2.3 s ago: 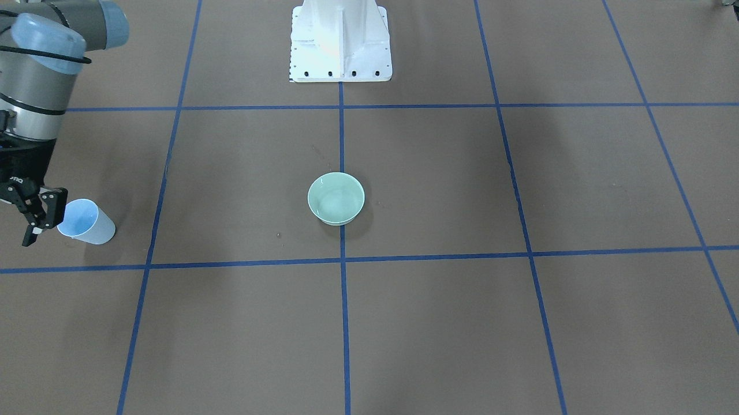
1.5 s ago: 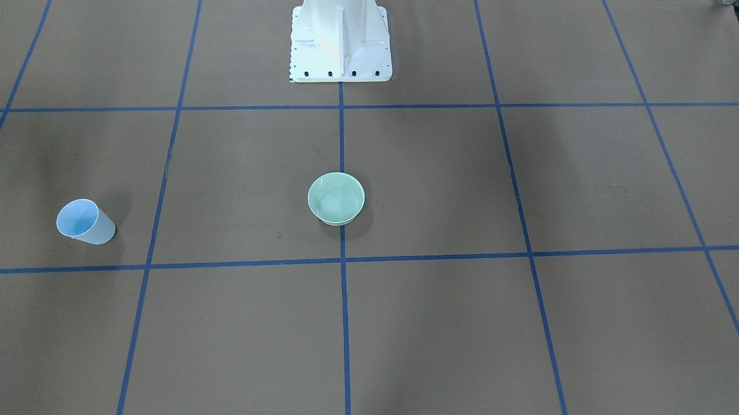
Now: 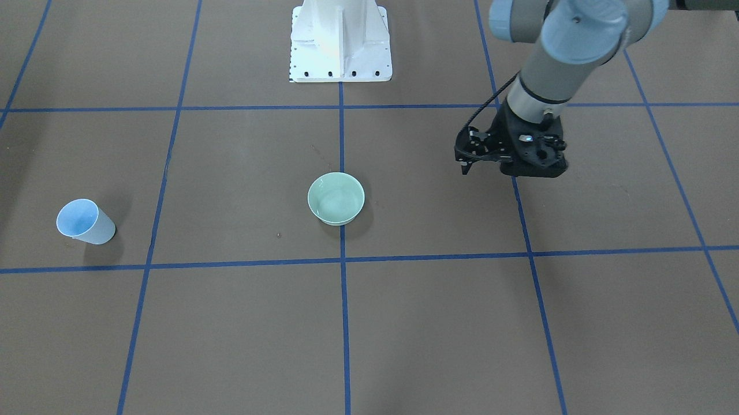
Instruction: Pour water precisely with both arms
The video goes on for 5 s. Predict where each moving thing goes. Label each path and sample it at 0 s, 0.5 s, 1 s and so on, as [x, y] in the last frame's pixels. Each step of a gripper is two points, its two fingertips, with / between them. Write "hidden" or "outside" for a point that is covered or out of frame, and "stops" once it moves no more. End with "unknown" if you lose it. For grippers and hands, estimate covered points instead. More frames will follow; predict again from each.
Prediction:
pale green bowl: [336, 198] [336, 198] [336, 198] [336, 198] [336, 198] [332, 198] [331, 197] [395, 195] [461, 194] [530, 193] [608, 193]
robot's left gripper: [511, 173]/[464, 170] [435, 182]/[392, 180] [395, 187]/[354, 186] [381, 198]/[345, 198] [370, 199]/[353, 199] [361, 197]/[357, 197] [358, 196]/[358, 196] [365, 194]/[364, 194] [442, 194]/[441, 194] [560, 197]/[559, 197] [638, 200]/[637, 200]

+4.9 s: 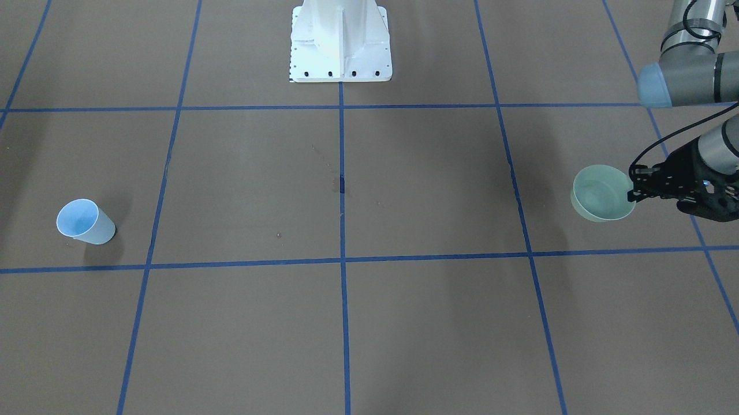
pale green bowl: [603, 193] [642, 196] [647, 197] [648, 199] [649, 201] [648, 205] stops
robot's left gripper: [630, 199]/[629, 199] [672, 204]/[671, 204] [677, 202]/[676, 202] [677, 204]/[676, 204] [677, 210]/[676, 210] [683, 216]/[671, 212] [692, 217]/[668, 210] outside/[733, 201] outside outside outside

